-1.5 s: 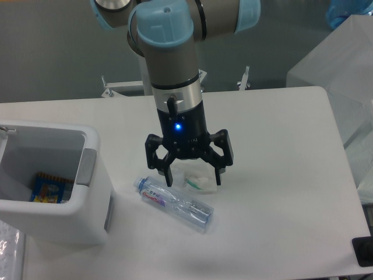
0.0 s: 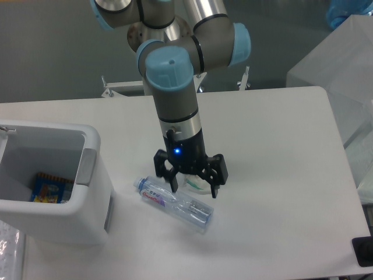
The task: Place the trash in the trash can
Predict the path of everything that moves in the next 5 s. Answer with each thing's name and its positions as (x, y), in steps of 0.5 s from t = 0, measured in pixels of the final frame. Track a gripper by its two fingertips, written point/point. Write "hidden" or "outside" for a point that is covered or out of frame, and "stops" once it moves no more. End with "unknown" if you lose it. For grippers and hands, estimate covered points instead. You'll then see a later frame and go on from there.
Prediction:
white plastic wrapper with green stripe: (192, 180) (192, 180) (192, 180) (192, 180) (192, 180) (192, 180) (192, 178) (193, 175) (195, 172) (196, 174) (184, 181)
gripper: (213, 196)/(177, 191) (207, 180)/(186, 162) (209, 168)/(195, 144) (207, 167)/(194, 143) (207, 171)/(193, 148) (208, 173)/(197, 158) (206, 171)/(200, 163) (205, 169)/(204, 167) (207, 160)/(206, 159) (208, 159)/(207, 159) (196, 164)/(194, 164)

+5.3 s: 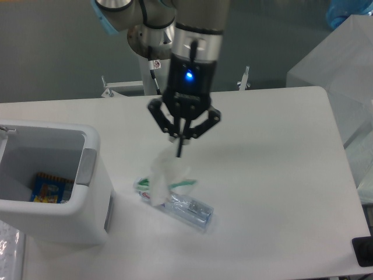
white plastic wrapper with green stripe: (167, 178) (86, 162) (26, 155) (41, 169) (55, 184) stops
gripper: (181, 154)/(178, 153) (104, 142)/(102, 141) (41, 132)/(39, 131) (50, 142)/(6, 123) (102, 149)/(52, 135) (169, 174)/(127, 172) (211, 184)/(177, 195) (225, 187)/(199, 206) (229, 197)/(208, 220) (230, 206)/(210, 229) (223, 208)/(203, 232)

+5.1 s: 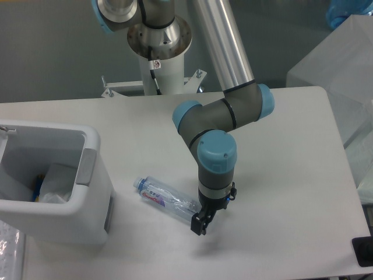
clear plastic bottle: (175, 203) (175, 203) (175, 203) (175, 202) (176, 198) (177, 198) (192, 200) (221, 205) (221, 201) (152, 181) (65, 167)
gripper: (223, 208)/(203, 232) (219, 208)/(199, 232) (213, 209)/(194, 232) (210, 209)/(194, 228) (209, 211)/(195, 227) (209, 212)/(196, 227) (223, 218)/(207, 233) (275, 222)/(256, 241) (278, 217)/(246, 231) (192, 201)/(148, 208) (80, 189)/(30, 189)

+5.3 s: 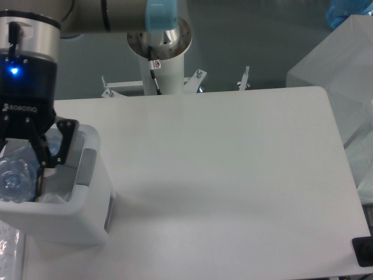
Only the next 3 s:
clear plastic bottle: (24, 167) (21, 175) (23, 171) (31, 168) (43, 170) (56, 187) (63, 197)
gripper: (40, 194)/outside (24, 193)/outside (28, 185)/outside (42, 175)/(1, 171) (56, 182)/(20, 179) (61, 177)/(12, 170) (133, 180)/(86, 180)

